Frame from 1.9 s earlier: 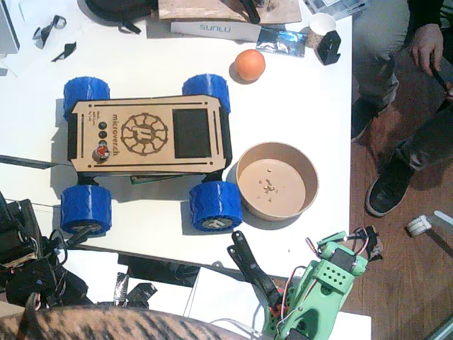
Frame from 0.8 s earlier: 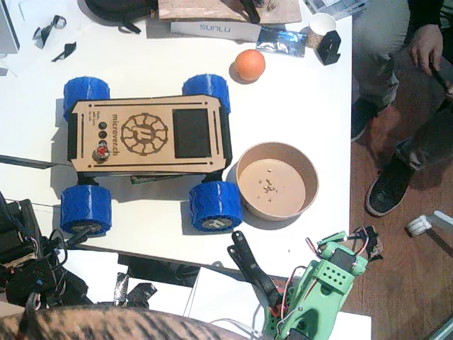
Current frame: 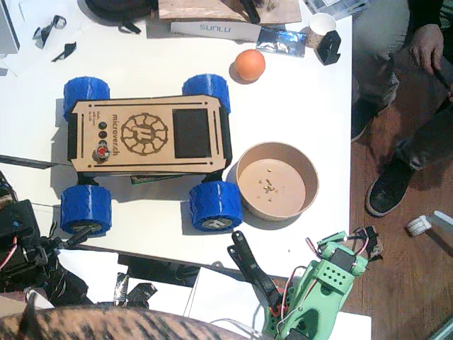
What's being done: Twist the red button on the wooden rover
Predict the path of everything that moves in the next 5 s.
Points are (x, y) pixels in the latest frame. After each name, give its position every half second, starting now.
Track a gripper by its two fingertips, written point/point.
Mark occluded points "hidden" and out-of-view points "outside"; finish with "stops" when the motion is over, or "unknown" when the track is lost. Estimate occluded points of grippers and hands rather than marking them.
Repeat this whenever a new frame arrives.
left gripper: outside outside (14, 122)/(23, 119) (46, 114)/(54, 112) (81, 120)/(90, 119) (91, 130)/(99, 127) (93, 143)/(101, 140) (92, 144)/(101, 141) (93, 145)/(102, 142) (96, 148)/(105, 144) (97, 150)/(106, 146)

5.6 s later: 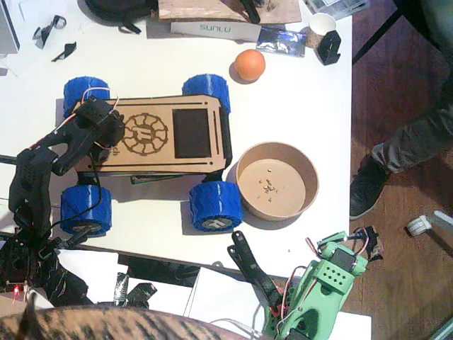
left gripper: (98, 152)/(108, 149) (98, 152)/(108, 149) (97, 152)/(108, 150) (97, 151)/(108, 151) (97, 149)/(108, 153) (97, 148)/(108, 156) (98, 148)/(115, 164) (99, 149)/(132, 178) (83, 146)/(101, 157) outside outside

